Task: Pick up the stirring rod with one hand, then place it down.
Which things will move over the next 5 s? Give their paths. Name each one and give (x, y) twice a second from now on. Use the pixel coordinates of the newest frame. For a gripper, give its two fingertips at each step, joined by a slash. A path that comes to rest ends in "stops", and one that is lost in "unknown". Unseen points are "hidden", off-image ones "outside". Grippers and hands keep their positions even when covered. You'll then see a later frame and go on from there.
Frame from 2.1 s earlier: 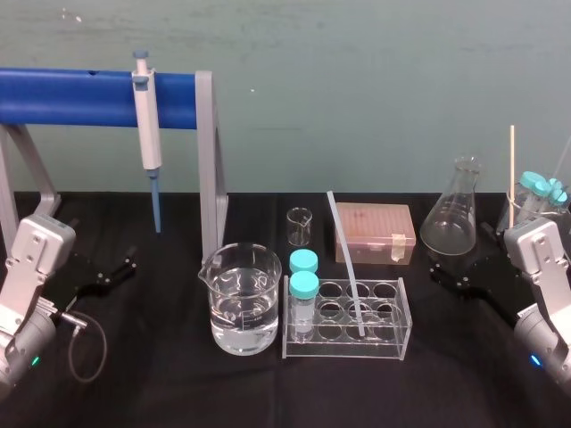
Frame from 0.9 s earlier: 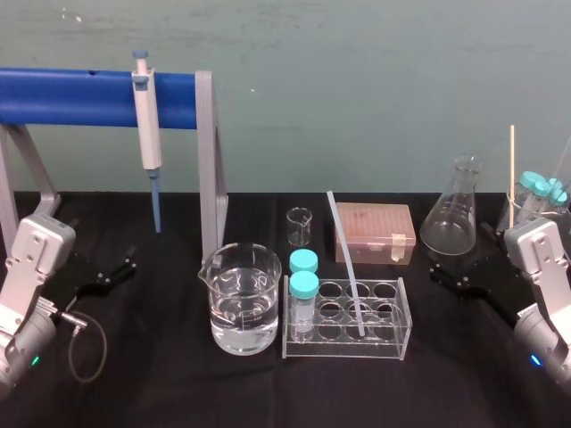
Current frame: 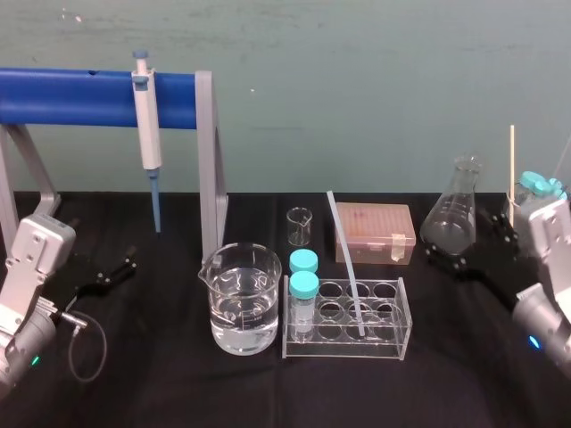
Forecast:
white stirring rod: (347, 263) (347, 263) (347, 263) (347, 263) (347, 263) (347, 263) (348, 257) (350, 241) (369, 214) (392, 184) (416, 154)
robot's right gripper: (423, 233)/(472, 210) (357, 186)/(397, 173) (312, 205)/(351, 192) (305, 229)/(344, 215) (306, 231)/(345, 216) (313, 227)/(337, 218) (325, 224)/(331, 222) (328, 202)/(332, 200) (339, 192)/(343, 190) (382, 119)/(386, 117) (402, 113)/(406, 111)

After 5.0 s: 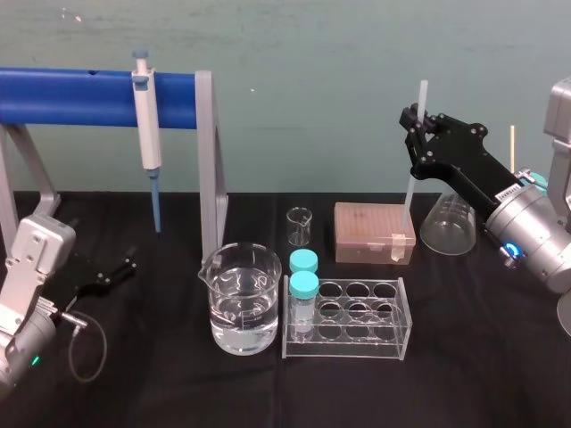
white stirring rod: (416, 154) (414, 159) (413, 161) (412, 162) (410, 162) (410, 163) (409, 164) (410, 167) (391, 191) (374, 213) (363, 232)
robot's right gripper: (402, 113)/(406, 111) (400, 119)/(404, 117) (399, 120)/(404, 118) (397, 122)/(401, 120) (396, 122)/(400, 120) (395, 121)/(400, 119) (395, 123)/(399, 121) (394, 127)/(398, 124) (376, 150)/(379, 148) (351, 183)/(353, 180) (343, 195)/(346, 192)

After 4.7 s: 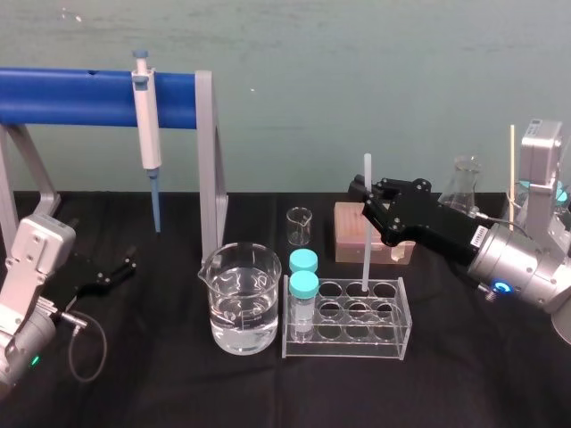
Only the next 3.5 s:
white stirring rod: (368, 222) (360, 238) (357, 258) (358, 263) (349, 263) (339, 268) stops
robot's right gripper: (347, 187)/(350, 184) (340, 204)/(343, 202) (336, 226)/(338, 223) (337, 231)/(340, 228) (333, 232)/(341, 225) (324, 239)/(346, 216) (347, 211)/(385, 186) (424, 221)/(472, 212)

